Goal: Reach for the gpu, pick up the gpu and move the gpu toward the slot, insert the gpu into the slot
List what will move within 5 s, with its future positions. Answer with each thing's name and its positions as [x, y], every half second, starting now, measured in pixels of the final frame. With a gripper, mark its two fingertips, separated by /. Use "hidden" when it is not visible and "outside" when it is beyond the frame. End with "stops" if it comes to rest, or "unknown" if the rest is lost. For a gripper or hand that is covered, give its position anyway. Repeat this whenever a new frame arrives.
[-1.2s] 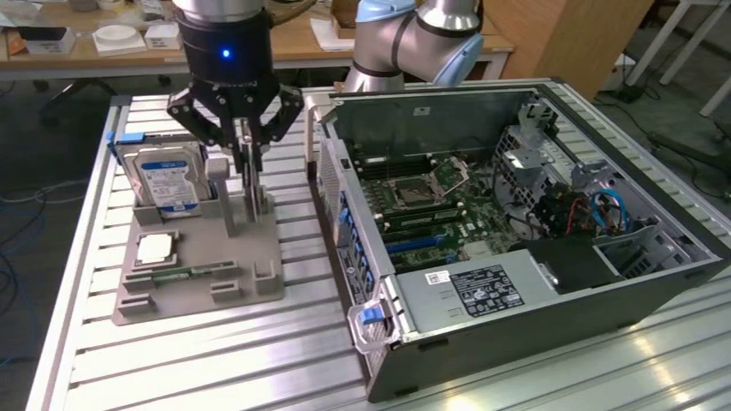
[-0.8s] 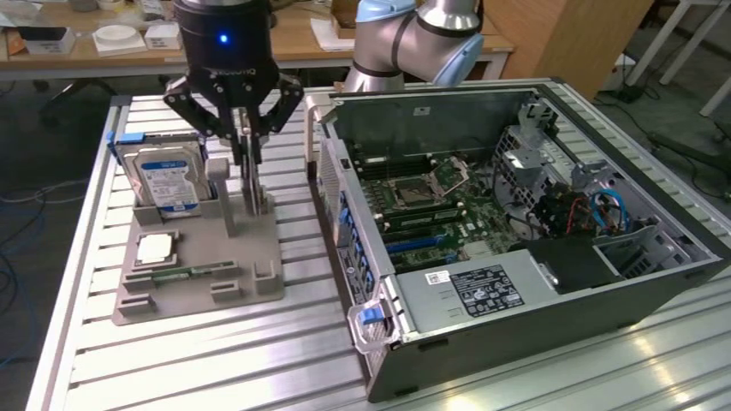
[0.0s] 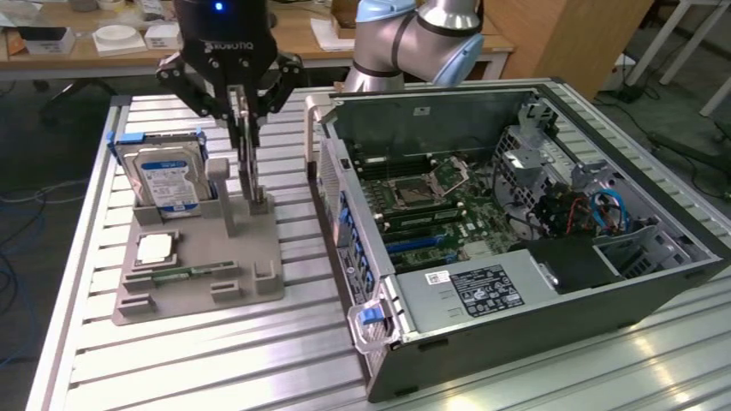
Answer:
graphics card: [244, 150] [249, 142] [253, 135] [257, 128] [266, 123] [283, 121] [300, 120] [315, 119] [329, 118] [343, 118] [358, 118]
gripper: [253, 145]/[238, 146] [252, 134]/[236, 135] [251, 125]/[235, 126] [257, 123]/[241, 123] [272, 121]/[257, 122] [288, 120]/[273, 121] [303, 119]/[288, 119] [317, 117]/[303, 118] [331, 116]/[316, 117] [344, 115]/[330, 115] [358, 114]/[345, 114]

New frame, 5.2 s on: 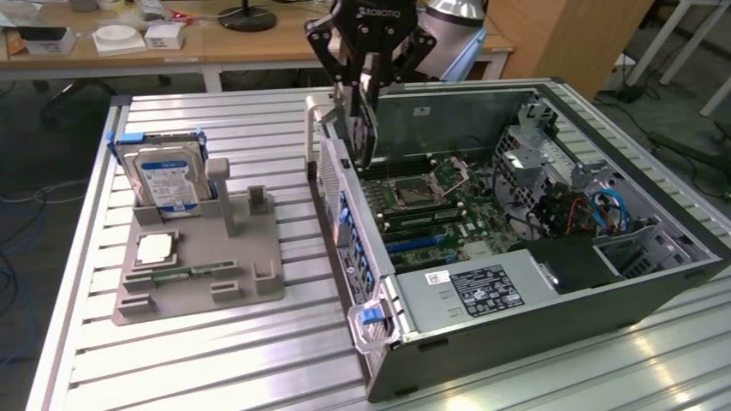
graphics card: [363, 118] [375, 117] [386, 117] [397, 117] [407, 116] [418, 115] [432, 114] [446, 113] [459, 112] [469, 112] [476, 111]
gripper: [365, 114]/[352, 114] [379, 112]/[366, 112] [390, 112]/[377, 112] [400, 111]/[387, 111] [408, 110]/[395, 110] [421, 109]/[408, 109] [437, 108]/[425, 108] [451, 106]/[439, 107] [464, 105]/[452, 105] [476, 104]/[464, 104] [484, 104]/[473, 104]

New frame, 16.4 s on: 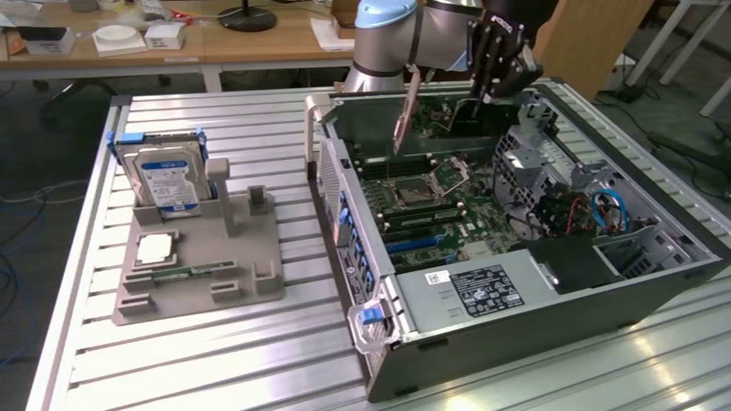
graphics card: [460, 118] [460, 121] [460, 124] [460, 128] [459, 132] [457, 137] [456, 141] [454, 145] [451, 150] [447, 154] [445, 158]
gripper: [474, 107]/[479, 115] [474, 111]/[479, 119] [475, 114]/[480, 121] [474, 118]/[480, 125] [473, 124]/[478, 131] [471, 128]/[477, 136] [469, 133]/[475, 140] [468, 136]/[473, 143] [466, 141]/[472, 148] [462, 145]/[467, 153] [460, 148]/[465, 155]

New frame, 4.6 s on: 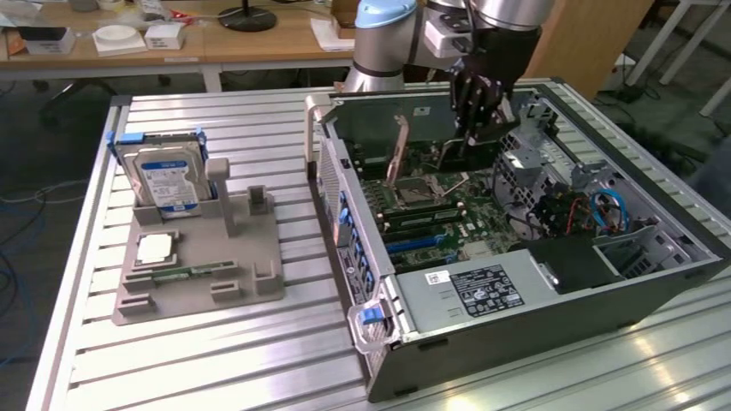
graphics card: [447, 155] [445, 158] [445, 162] [444, 167] [445, 170] [443, 173] [440, 177] [438, 181] [436, 186] [435, 190] [433, 195]
gripper: [460, 146]/[466, 154] [460, 148]/[465, 155] [458, 152]/[463, 159] [460, 156]/[465, 164] [461, 160]/[467, 168] [461, 163]/[466, 170] [456, 167]/[461, 175] [455, 171]/[460, 179] [457, 177]/[462, 185] [456, 181]/[460, 189] [449, 185]/[453, 194]

